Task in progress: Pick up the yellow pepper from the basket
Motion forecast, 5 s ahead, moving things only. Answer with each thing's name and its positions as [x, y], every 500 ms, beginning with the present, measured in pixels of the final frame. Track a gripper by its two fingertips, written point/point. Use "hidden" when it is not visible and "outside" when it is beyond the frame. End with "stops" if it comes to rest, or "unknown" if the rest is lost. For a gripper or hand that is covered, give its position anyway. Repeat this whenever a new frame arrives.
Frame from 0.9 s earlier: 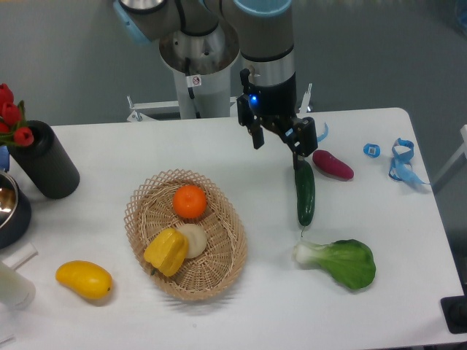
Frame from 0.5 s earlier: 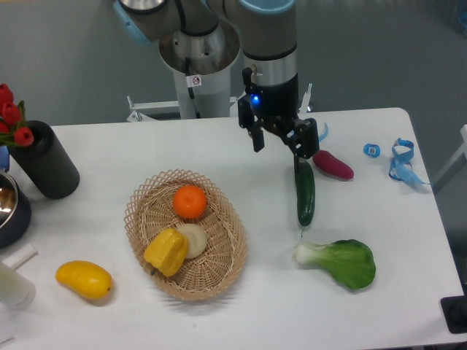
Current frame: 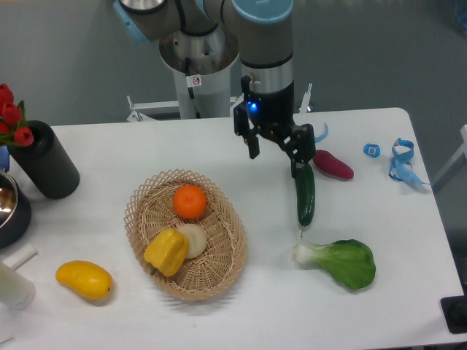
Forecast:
yellow bell pepper: [166, 252] [166, 252] [166, 252] [166, 252] [166, 252] [166, 252] [166, 252] [166, 252] [165, 252] [172, 253] [207, 247]
gripper: [295, 173]/[257, 155] [275, 205]/[232, 192] [240, 252]/[197, 239] [215, 255]/[175, 240] [202, 250]/[169, 229] [188, 250]/[159, 228] [183, 247]/[153, 227] [179, 248]/[149, 228] [176, 249]/[154, 236] [175, 247]/[164, 241] [212, 242]/[198, 236]

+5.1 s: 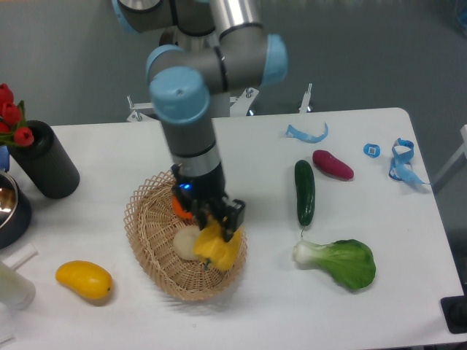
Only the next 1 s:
yellow bell pepper: [217, 245] [249, 232] [281, 219]
gripper: [225, 237]/[211, 232] [281, 216]/[266, 211] [291, 212]/[276, 206]

